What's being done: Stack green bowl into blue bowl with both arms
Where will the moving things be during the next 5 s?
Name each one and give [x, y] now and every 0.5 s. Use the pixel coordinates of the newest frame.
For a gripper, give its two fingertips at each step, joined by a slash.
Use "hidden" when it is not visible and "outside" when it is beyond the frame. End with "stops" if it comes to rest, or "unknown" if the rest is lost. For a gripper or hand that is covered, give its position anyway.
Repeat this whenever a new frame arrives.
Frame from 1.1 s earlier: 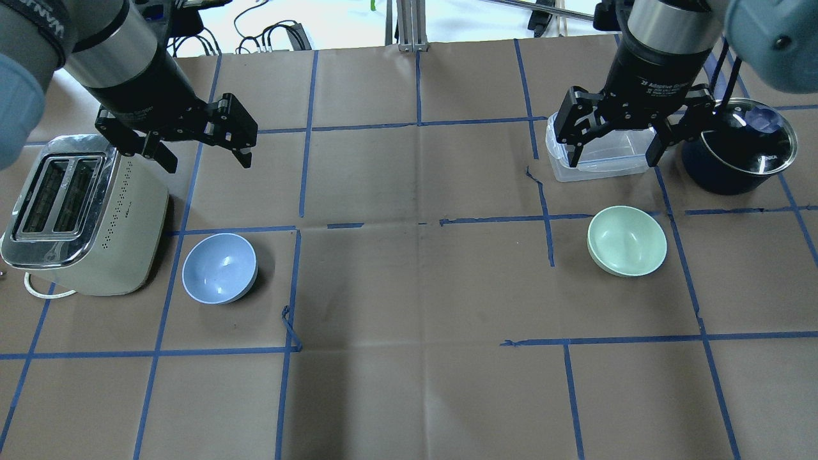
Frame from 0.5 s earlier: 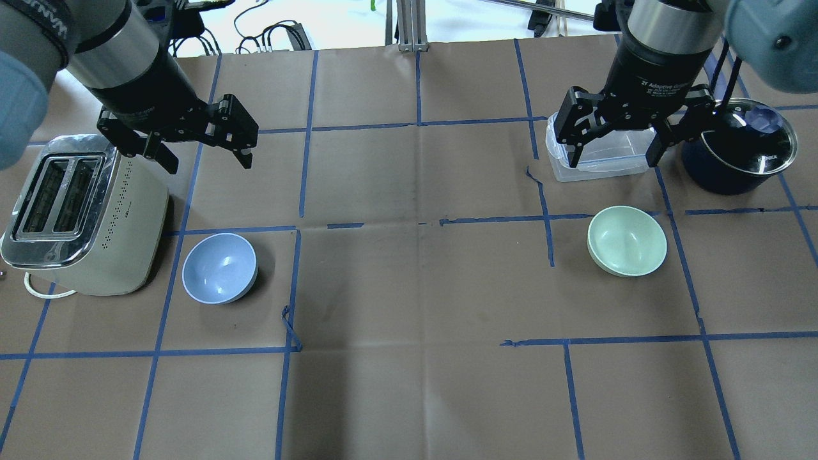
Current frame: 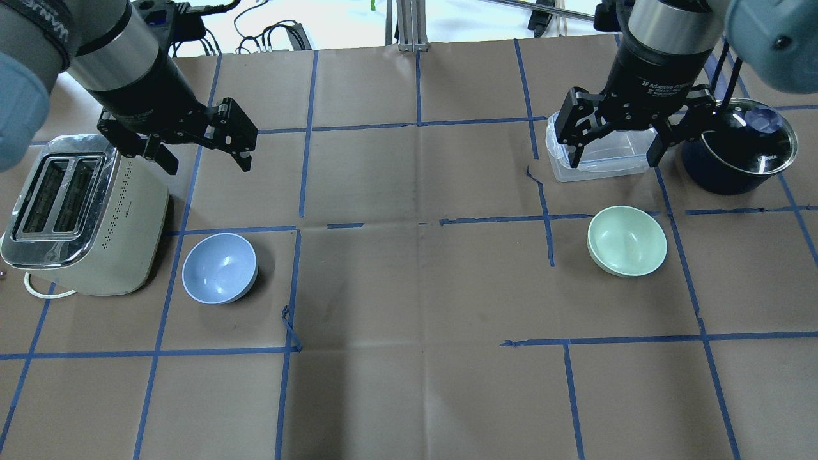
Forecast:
blue bowl: [219, 268] [219, 268] [219, 268] [219, 268] [222, 268] [233, 250] [244, 226] [341, 191] [403, 199] [411, 214] [414, 217]
green bowl: [626, 240] [626, 240] [626, 240] [626, 240] [626, 240] [628, 241] [631, 241] [641, 226] [672, 176] [685, 166] [674, 169]
robot's left gripper: [178, 168]/[245, 165] [191, 186]/[254, 185] [218, 244]/[270, 241] [238, 263]/[284, 260] [249, 267]/[279, 266] [251, 262]/[253, 262] [280, 228]/[282, 228] [392, 187]/[394, 187] [444, 201]/[446, 201] [444, 221]/[445, 221] [436, 214]/[458, 216]
robot's right gripper: [578, 163]/[649, 163] [640, 164]/[709, 162] [704, 192]/[767, 192] [682, 220]/[737, 219] [651, 244]/[701, 244] [642, 251]/[690, 251] [660, 249]/[670, 249] [678, 222]/[680, 222] [710, 176]/[713, 175] [730, 163]/[733, 163] [722, 171]/[725, 171]

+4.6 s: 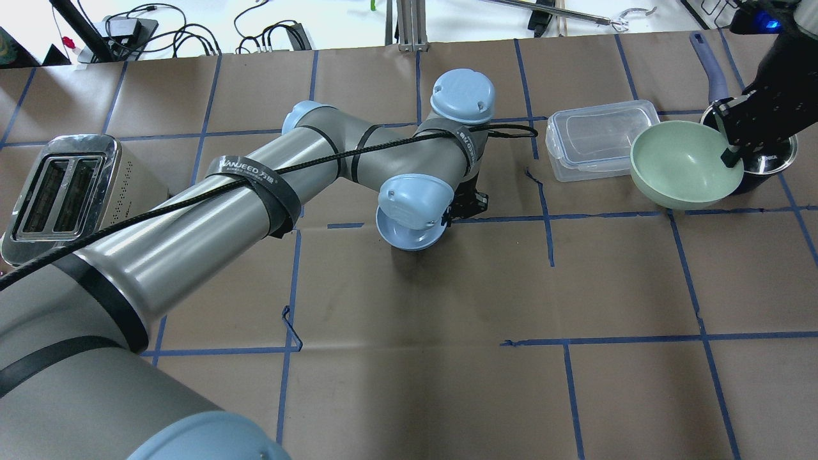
green bowl: [686, 165] [671, 170] [650, 174] [608, 176] [557, 178] [504, 189] [451, 201] [413, 210] stops
robot's left gripper: [444, 221]/[446, 221] [432, 210]/[461, 213] [356, 175]/[412, 177] [246, 164]/[310, 164] [212, 149]/[276, 149] stops
robot's right gripper: [729, 164]/[732, 164] [720, 172]/[723, 172] [697, 174]/[700, 174] [643, 177]/[646, 177] [514, 190]/[517, 191] [443, 209]/[446, 209] [447, 212]/[450, 212] [450, 222]/[452, 222] [443, 220]/[457, 222] [437, 192]/[484, 201] [483, 186]/[544, 195]

